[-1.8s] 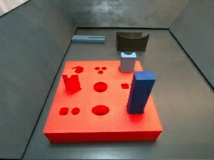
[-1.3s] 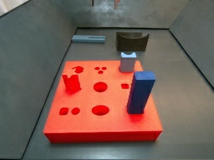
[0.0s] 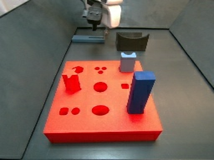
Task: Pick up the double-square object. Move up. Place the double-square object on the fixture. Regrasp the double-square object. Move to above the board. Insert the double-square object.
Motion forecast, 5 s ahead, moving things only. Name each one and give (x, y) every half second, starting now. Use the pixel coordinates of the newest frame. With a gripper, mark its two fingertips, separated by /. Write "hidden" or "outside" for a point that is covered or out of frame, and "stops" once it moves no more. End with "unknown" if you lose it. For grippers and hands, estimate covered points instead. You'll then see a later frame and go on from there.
light blue double-square peg: (89, 39) (89, 39) (89, 39) (89, 39) (90, 40) (90, 39) (90, 33) (89, 23) (88, 10) (90, 5) (98, 6)
gripper: (106, 39)/(96, 32) (103, 41)/(97, 33) (102, 45)/(100, 37) (100, 43)/(100, 39) (101, 43)/(101, 39) (102, 42)/(101, 38) (102, 36)/(102, 32) (103, 26)/(102, 23) (102, 12)/(102, 9) (103, 2)/outside (115, 10)/(110, 7)

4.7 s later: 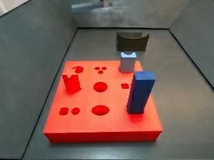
light blue double-square peg: (91, 6) (103, 6) (115, 7) (128, 4) (133, 0) (133, 1) (134, 13) (134, 28) (134, 35) stops
gripper: (108, 8)/(105, 5) (120, 10)/(114, 8) (127, 10)/(119, 9) (136, 3)/(126, 4) (139, 2)/(129, 2) (139, 3)/(129, 2) (136, 20)/(127, 20) (136, 36)/(127, 36) (139, 41)/(124, 41) (143, 32)/(124, 32) (146, 18)/(125, 18)

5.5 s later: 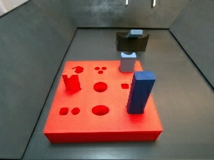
light blue double-square peg: (134, 35) (134, 35) (134, 35) (134, 35) (134, 35) (134, 35) (134, 35) (134, 35) (134, 35) hidden (133, 16)
gripper: (152, 8)/(129, 7) outside outside outside outside outside outside (149, 12)/(126, 12) (146, 29)/(125, 29) (139, 37)/(130, 37) (140, 19)/(130, 19)

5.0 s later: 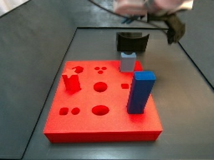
light blue double-square peg: (133, 16) (132, 1) hidden hidden (114, 0) (107, 0) (108, 8) (117, 21) (124, 33) (131, 44) (134, 51)
gripper: (140, 19)/(130, 19) outside outside outside outside outside outside (130, 3)/(108, 1) (146, 27)/(126, 25) (143, 42)/(124, 40) (151, 44)/(133, 45)

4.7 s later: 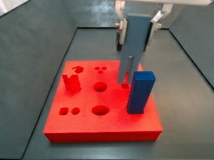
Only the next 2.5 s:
light blue double-square peg: (133, 49) (135, 52) (136, 55) (137, 59) (136, 64) (134, 68)
gripper: (145, 44)/(126, 43) (152, 48)/(133, 48) (150, 49)/(132, 50) (147, 53)/(129, 54) (146, 59)/(129, 59) (142, 69)/(126, 69)

